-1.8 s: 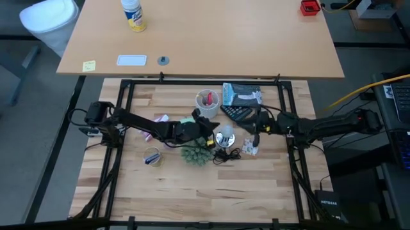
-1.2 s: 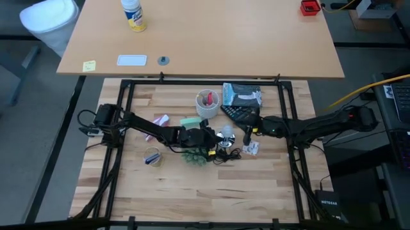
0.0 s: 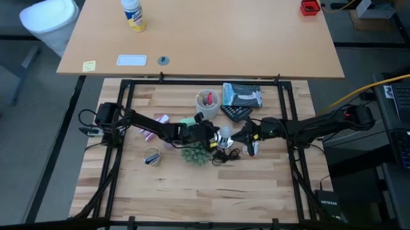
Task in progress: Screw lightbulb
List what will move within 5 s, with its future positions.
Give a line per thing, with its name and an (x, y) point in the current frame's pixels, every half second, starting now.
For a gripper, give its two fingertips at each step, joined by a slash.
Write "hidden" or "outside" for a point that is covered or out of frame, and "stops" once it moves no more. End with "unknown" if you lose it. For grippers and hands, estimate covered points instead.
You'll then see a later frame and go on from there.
robot's left gripper: (219, 127)/(219, 127) (219, 122)/(219, 122) (223, 137)/(223, 137) (222, 138)/(222, 138) (219, 131)/(219, 131) (218, 123)/(218, 123) (218, 123)/(218, 123) (221, 136)/(221, 136) (219, 130)/(219, 130) (219, 123)/(219, 124) (219, 121)/(219, 121)
robot's right gripper: (231, 138)/(231, 137) (234, 130)/(234, 128) (234, 121)/(235, 119) (231, 129)/(231, 127) (230, 132)/(231, 130) (229, 132)/(229, 130) (232, 117)/(233, 115) (231, 121)/(231, 120) (229, 128)/(230, 126) (229, 132)/(229, 131) (229, 126)/(230, 124)

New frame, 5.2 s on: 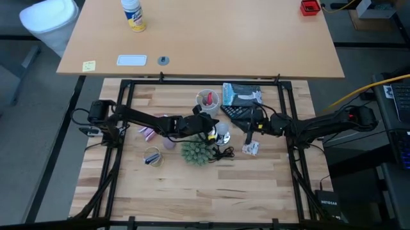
robot's left gripper: (219, 121)/(219, 121) (221, 134)/(221, 134) (219, 133)/(219, 133) (218, 131)/(218, 131) (215, 126)/(215, 126) (214, 123)/(214, 123) (215, 116)/(215, 116) (217, 121)/(217, 121) (216, 127)/(216, 127) (220, 132)/(220, 132) (219, 116)/(219, 116)
robot's right gripper: (232, 120)/(232, 119) (233, 119)/(234, 117) (229, 123)/(230, 122) (228, 128)/(228, 127) (227, 134)/(227, 132) (230, 129)/(230, 128) (227, 130)/(227, 129) (226, 129)/(226, 127) (228, 123)/(228, 122) (228, 121)/(229, 119) (227, 130)/(227, 129)

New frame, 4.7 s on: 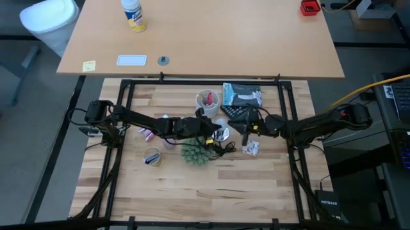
robot's left gripper: (221, 127)/(221, 127) (217, 113)/(217, 113) (217, 120)/(217, 120) (217, 132)/(217, 132) (221, 121)/(221, 121) (216, 115)/(216, 115) (215, 124)/(215, 124) (220, 127)/(220, 128) (217, 114)/(217, 114) (216, 124)/(216, 124) (217, 131)/(217, 131)

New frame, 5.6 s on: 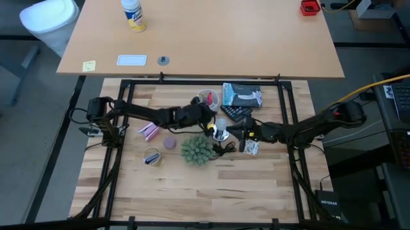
robot's left gripper: (216, 113)/(216, 113) (217, 121)/(217, 122) (219, 132)/(219, 132) (221, 119)/(221, 119) (216, 118)/(216, 118) (218, 129)/(218, 129) (221, 132)/(221, 132) (220, 115)/(220, 115) (216, 117)/(216, 117) (216, 123)/(216, 123) (218, 129)/(218, 129)
robot's right gripper: (226, 129)/(227, 128) (227, 126)/(228, 125) (229, 120)/(230, 119) (227, 129)/(228, 127) (227, 129)/(228, 127) (229, 122)/(230, 121) (229, 118)/(230, 117) (231, 126)/(232, 124) (228, 128)/(229, 127) (229, 125)/(230, 124) (230, 119)/(231, 117)

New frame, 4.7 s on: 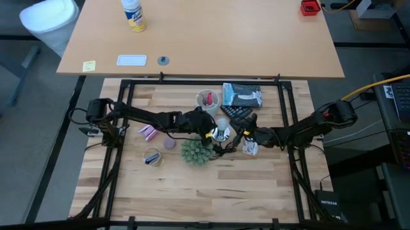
robot's left gripper: (217, 126)/(217, 126) (219, 128)/(219, 128) (219, 115)/(219, 115) (218, 110)/(218, 110) (218, 112)/(218, 112) (217, 113)/(217, 114) (217, 117)/(217, 117) (218, 122)/(218, 122) (219, 126)/(219, 126) (218, 119)/(218, 119) (219, 126)/(219, 126)
robot's right gripper: (229, 122)/(230, 121) (230, 118)/(231, 117) (232, 129)/(233, 128) (231, 139)/(232, 133) (228, 137)/(233, 129) (224, 134)/(230, 126) (219, 133)/(224, 125) (220, 132)/(226, 124) stops

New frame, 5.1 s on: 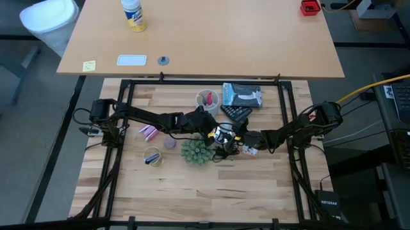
robot's right gripper: (220, 130)/(224, 125) (219, 129)/(223, 124) (218, 133)/(223, 126) (218, 135)/(222, 127) (218, 135)/(223, 127) (219, 136)/(224, 128) (222, 138)/(227, 130) (223, 136)/(227, 128) stops

